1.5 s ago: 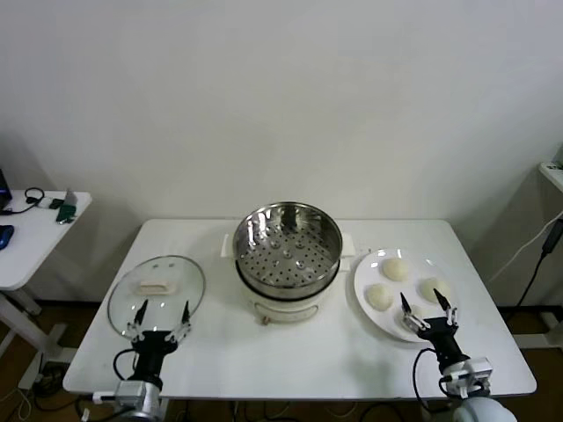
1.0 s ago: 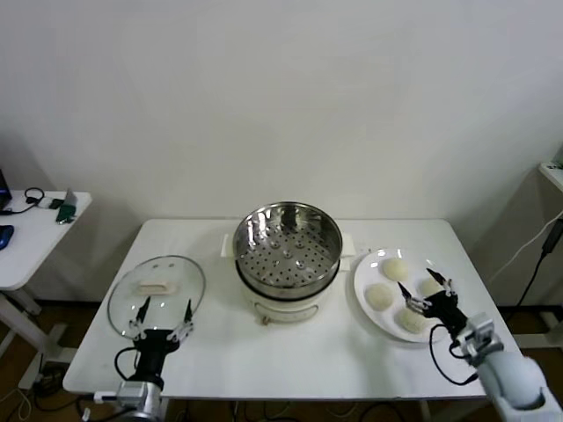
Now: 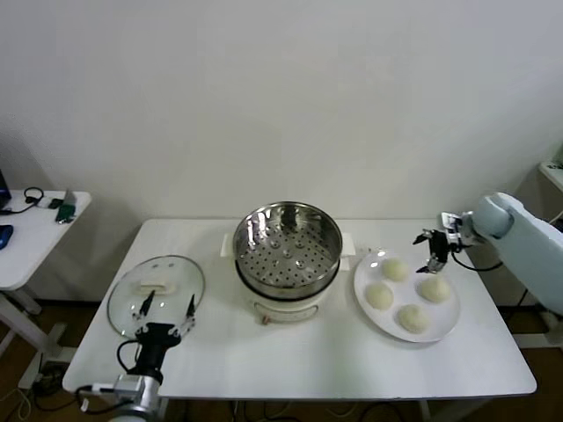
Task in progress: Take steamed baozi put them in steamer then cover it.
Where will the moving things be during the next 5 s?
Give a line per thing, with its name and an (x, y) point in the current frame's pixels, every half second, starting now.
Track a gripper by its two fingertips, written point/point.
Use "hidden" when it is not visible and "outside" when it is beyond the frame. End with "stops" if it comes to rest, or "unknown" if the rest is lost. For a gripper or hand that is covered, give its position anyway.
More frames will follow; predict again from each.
white baozi: (395, 269) (394, 269) (393, 268) (392, 268) (380, 240) (367, 211) (346, 201) (310, 219) (287, 231) stops
robot's left gripper: (153, 292)/(191, 295) (148, 294)/(187, 298) (149, 292)/(187, 296) (148, 294)/(186, 298) (145, 295)/(184, 299) (148, 295)/(187, 299) (150, 297)/(189, 301) (146, 299)/(186, 302) stops
robot's right gripper: (415, 247)/(419, 275) (407, 252)/(413, 277) (395, 255)/(400, 280) (394, 259)/(399, 279) (395, 245)/(401, 265) (372, 198)/(385, 218) (317, 192)/(339, 206) (283, 218)/(307, 226) (276, 233)/(301, 238) (277, 225)/(307, 231) (325, 205)/(352, 226)

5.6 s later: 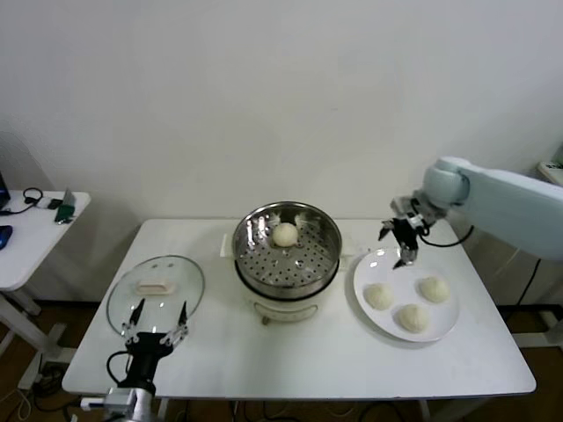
white baozi: (379, 296) (379, 296) (379, 296) (378, 285) (374, 251) (334, 207) (282, 225) (266, 254) stops
robot's left gripper: (143, 299)/(184, 302) (142, 303)/(182, 305) (140, 305)/(181, 307) (141, 304)/(181, 307) (147, 302)/(187, 305) (154, 300)/(194, 304) (155, 300)/(195, 304) (154, 299)/(194, 303) (154, 300)/(193, 304) (151, 299)/(191, 303) (145, 301)/(186, 305)
robot's right gripper: (385, 252)/(397, 281) (385, 275)/(393, 304) (379, 284)/(384, 309) (378, 281)/(382, 303) (375, 227)/(378, 248) (321, 196)/(323, 218) (278, 225)/(281, 247) (267, 245)/(271, 270) (272, 235)/(277, 263) (333, 214)/(342, 243) (396, 260)/(407, 289)

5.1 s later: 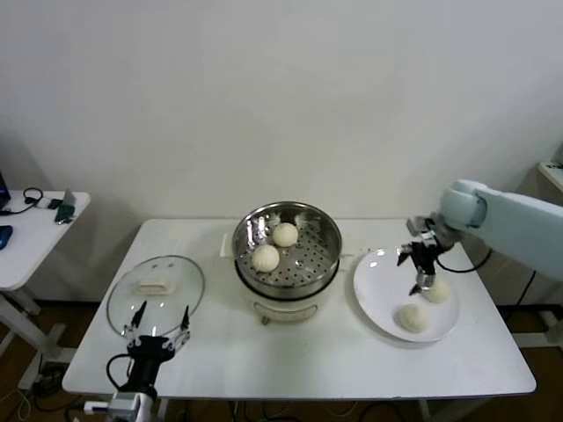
white baozi: (413, 318) (413, 318) (413, 318) (413, 312) (395, 253) (347, 240) (303, 244) (300, 266) (301, 272) stops
robot's left gripper: (146, 302)/(186, 306) (146, 304)/(187, 308) (147, 305)/(187, 310) (145, 308)/(186, 312) (146, 310)/(187, 314) (147, 314)/(187, 318) (142, 314)/(183, 318) (143, 314)/(183, 317) stops
robot's right gripper: (404, 275)/(415, 304) (412, 302)/(424, 332) (411, 307)/(421, 333) (409, 299)/(420, 324) (385, 236)/(405, 257) (322, 212)/(350, 223) (289, 252)/(318, 256) (289, 271)/(318, 274) (284, 267)/(318, 270) (313, 232)/(348, 241) (383, 225)/(407, 251)

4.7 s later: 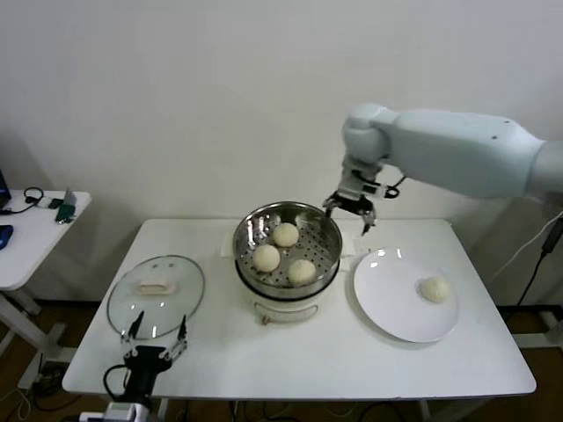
white baozi: (435, 289) (435, 289) (435, 289) (435, 289) (434, 288) (417, 253) (373, 219) (325, 214) (316, 239) (314, 250) (314, 250)
robot's left gripper: (143, 312)/(183, 316) (145, 310)/(186, 314) (148, 311)/(188, 315) (148, 311)/(188, 315) (147, 310)/(187, 314) (152, 308)/(192, 312) (167, 304)/(206, 311) stops
robot's right gripper: (339, 221)/(371, 237) (404, 241)/(423, 269) (429, 265)/(440, 293) (433, 274)/(443, 302) (432, 279)/(441, 301) (422, 252)/(427, 274) (378, 200)/(381, 222) (328, 205)/(331, 228) (318, 230)/(322, 252) (315, 231)/(320, 258) (323, 209)/(327, 236)

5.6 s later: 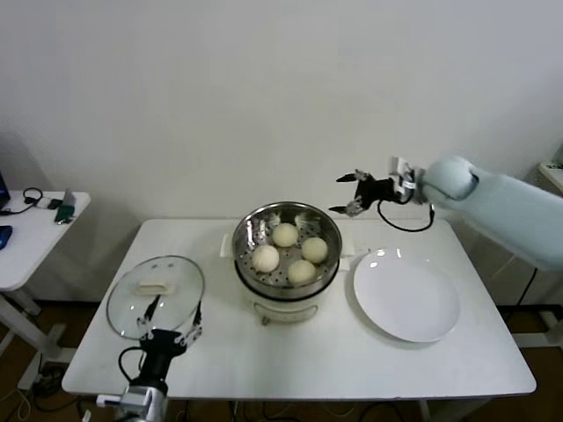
glass lid with white handle: (156, 297) (156, 297) (156, 297) (156, 297) (156, 297) (156, 297) (156, 297) (154, 296) (146, 291) (126, 264) (149, 243)
robot's left gripper: (159, 296)/(199, 303) (157, 293)/(197, 301) (137, 286)/(175, 300) (146, 280)/(164, 302) (148, 275)/(153, 297) (150, 266)/(154, 288) (152, 257)/(156, 278) (156, 264)/(158, 275) (152, 264)/(153, 266) (131, 239)/(132, 241) (133, 205)/(135, 207)
robot's right gripper: (338, 181)/(330, 210) (367, 179)/(344, 202) (405, 210)/(375, 220) (442, 256)/(410, 259) (454, 270)/(421, 273) (459, 276)/(426, 279) (457, 282)/(424, 285) (456, 284)/(423, 287) (457, 282)/(423, 285) (457, 274)/(425, 279) (447, 269)/(416, 274)

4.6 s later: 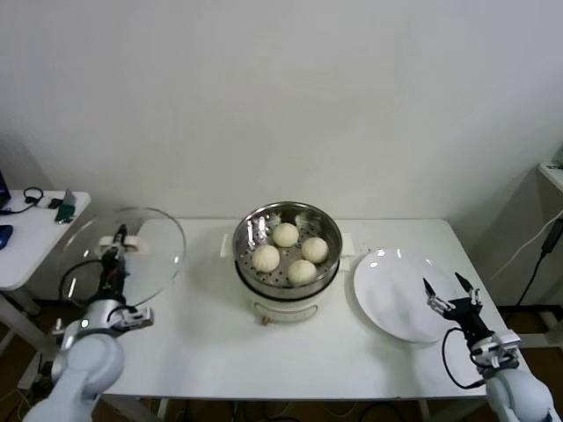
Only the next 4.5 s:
glass lid with white handle: (122, 258) (163, 242) (232, 236) (283, 231) (288, 239) (287, 244) stops
robot's left gripper: (126, 231)/(127, 233) (146, 203)/(147, 206) (226, 202)/(227, 205) (284, 199)/(285, 201) (292, 204)/(292, 207) (293, 208)/(293, 211) (292, 210)/(292, 213) (293, 210)/(293, 217) (290, 203)/(291, 225) (276, 207)/(280, 234)
robot's right gripper: (457, 273)/(424, 278) (444, 267)/(412, 273) stops

